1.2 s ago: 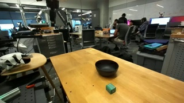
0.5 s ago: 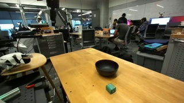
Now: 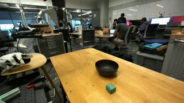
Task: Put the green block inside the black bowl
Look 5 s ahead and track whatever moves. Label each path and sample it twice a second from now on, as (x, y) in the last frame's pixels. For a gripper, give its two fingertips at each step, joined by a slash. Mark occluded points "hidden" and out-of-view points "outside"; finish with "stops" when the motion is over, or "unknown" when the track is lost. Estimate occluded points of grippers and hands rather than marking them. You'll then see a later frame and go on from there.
gripper: (62, 26)/(60, 25) (72, 27)/(68, 26) (84, 35)/(77, 33) (91, 47)/(84, 43) (97, 62)/(89, 56) (100, 76)/(91, 68) (107, 83)/(97, 74) (112, 86)/(101, 76) (115, 89)/(103, 80) (117, 93)/(104, 83) (115, 92)/(104, 83)

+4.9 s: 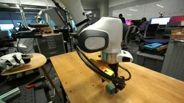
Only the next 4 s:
green block: (111, 89) (111, 88) (112, 87) (115, 79) (111, 64) (104, 61) (102, 63) (105, 66) (109, 69)
gripper: (116, 92)/(104, 82) (111, 93)/(105, 88) (113, 91)/(107, 87) (118, 84)/(111, 80) (115, 68)/(108, 65) (107, 63)/(101, 62) (105, 66)/(99, 64) (110, 69)/(105, 67) (114, 69)/(107, 67)

